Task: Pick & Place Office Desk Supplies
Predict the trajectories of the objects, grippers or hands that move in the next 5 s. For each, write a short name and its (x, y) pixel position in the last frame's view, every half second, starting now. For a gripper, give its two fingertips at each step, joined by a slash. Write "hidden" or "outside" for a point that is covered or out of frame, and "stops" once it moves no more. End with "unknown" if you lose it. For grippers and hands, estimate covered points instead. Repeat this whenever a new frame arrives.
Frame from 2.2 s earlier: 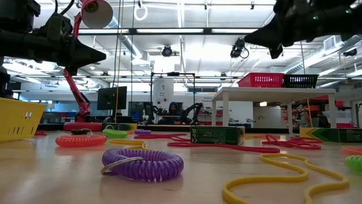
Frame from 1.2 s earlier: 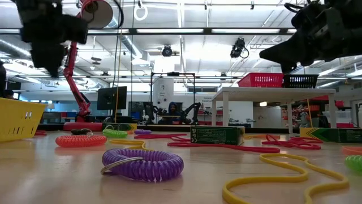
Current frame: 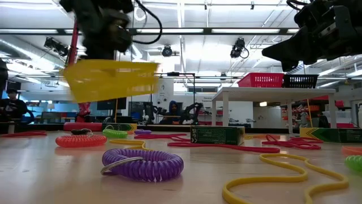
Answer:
yellow plastic basket: (111, 80) (186, 103) (189, 114) (187, 114) (186, 115) (186, 115) (182, 120) (179, 113) (179, 90) (178, 67) (188, 58)
robot's left gripper: (116, 78)/(116, 77) (165, 103)/(166, 102) (163, 113)/(169, 108) (161, 95)/(167, 89) (142, 64)/(142, 64) (141, 62)/(141, 62) (147, 64)/(147, 63) (146, 72)/(146, 72) (146, 69)/(146, 69) stops
robot's right gripper: (263, 52)/(263, 52) (263, 51)/(263, 52) (263, 51)/(263, 52) (264, 56)/(264, 57) (250, 54)/(250, 54) (207, 59)/(208, 61) (186, 94)/(185, 92) (187, 106)/(187, 103) (200, 118)/(197, 113) (188, 101)/(188, 101) (204, 46)/(204, 46)

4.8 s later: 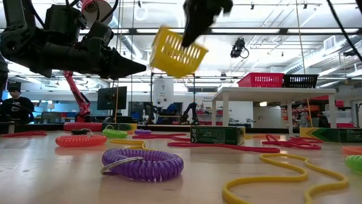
yellow plastic basket: (178, 53) (204, 65) (222, 74) (226, 77) (227, 78) (228, 79) (231, 83) stops
robot's right gripper: (185, 47)/(185, 47) (219, 63)/(218, 63) (228, 68)/(227, 68) (230, 70)/(229, 70) (230, 71)/(230, 71) (230, 72)/(230, 72) (235, 81)/(235, 81) (233, 78)/(233, 78) (235, 77)/(234, 77) (231, 65)/(228, 63) (260, 54)/(260, 53)

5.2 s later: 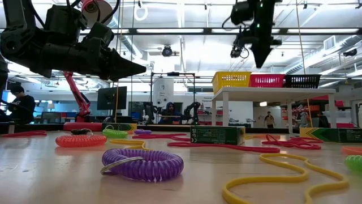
robot's left gripper: (146, 70)/(146, 70) (146, 70)/(146, 70) (146, 70)/(146, 70) (146, 69)/(146, 69) (146, 68)/(146, 68) (146, 68)/(146, 68) (146, 68)/(146, 68) (146, 68)/(146, 68) (147, 68)/(147, 68) (159, 70)/(158, 70) (163, 65)/(163, 65)
robot's right gripper: (258, 69)/(259, 69) (255, 84)/(255, 84) (257, 83)/(257, 83) (246, 65)/(246, 66) (240, 71)/(240, 71) (247, 73)/(247, 73) (246, 72)/(246, 72) (245, 72)/(245, 72) (239, 47)/(239, 47) (265, 43)/(265, 43) (291, 64)/(291, 64)

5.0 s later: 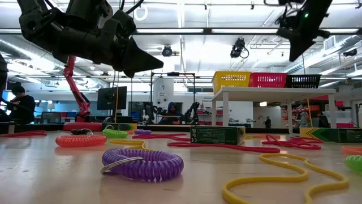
green coil keychain: (115, 133) (115, 133) (115, 133) (115, 133) (115, 133) (115, 133) (115, 133) (113, 130) (116, 123) (164, 107) (199, 98)
robot's left gripper: (163, 65)/(163, 65) (161, 69)/(161, 69) (161, 69)/(161, 69) (161, 69)/(161, 69) (161, 67)/(161, 66) (167, 71)/(167, 71) (110, 113)/(108, 111) (109, 135)/(106, 137) (123, 115)/(123, 115) (165, 103)/(165, 103) (197, 90)/(197, 90)
robot's right gripper: (291, 62)/(291, 62) (289, 81)/(289, 81) (293, 81)/(293, 81) (289, 68)/(289, 68) (258, 51)/(258, 51) (254, 48)/(254, 49) (266, 60)/(265, 60) (270, 58)/(269, 59) (269, 60)/(269, 60) (252, 69)/(251, 72) (214, 83)/(212, 86)

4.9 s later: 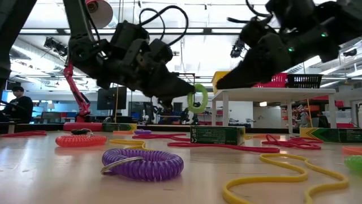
green coil keychain: (197, 99) (205, 91) (218, 74) (259, 43) (292, 60) (292, 79) hidden hidden hidden hidden hidden
robot's left gripper: (196, 90)/(195, 90) (202, 84)/(202, 83) (196, 77)/(194, 70) (177, 77)/(177, 72) (178, 66)/(177, 59) (179, 65)/(177, 58) (179, 64)/(178, 58) (178, 66)/(178, 66) (177, 70)/(177, 70) stops
robot's right gripper: (217, 84)/(216, 86) (205, 89)/(204, 89) (215, 69)/(215, 70) (262, 35)/(263, 35) (291, 58)/(291, 58) (289, 77)/(290, 76) (290, 72)/(294, 69) (267, 49)/(268, 49) (253, 48)/(253, 48) (282, 105)/(280, 106) (302, 142)/(295, 139)

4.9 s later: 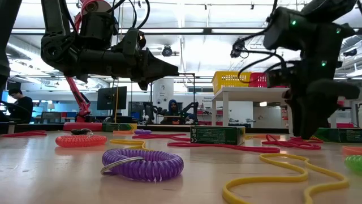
red rubber band: (303, 140) (298, 140) (291, 133) (263, 106) (254, 65) (251, 47) (256, 65) (258, 74) (261, 78) (261, 78) hidden
robot's right gripper: (304, 140)/(297, 136) (294, 143)/(290, 140) (291, 141)/(290, 141) (257, 87)/(257, 87) (248, 32)/(248, 33) (254, 33)/(254, 33) (257, 53)/(257, 53) (258, 67)/(258, 67) (260, 74)/(261, 74) (257, 73)/(261, 73) (252, 80)/(261, 80)

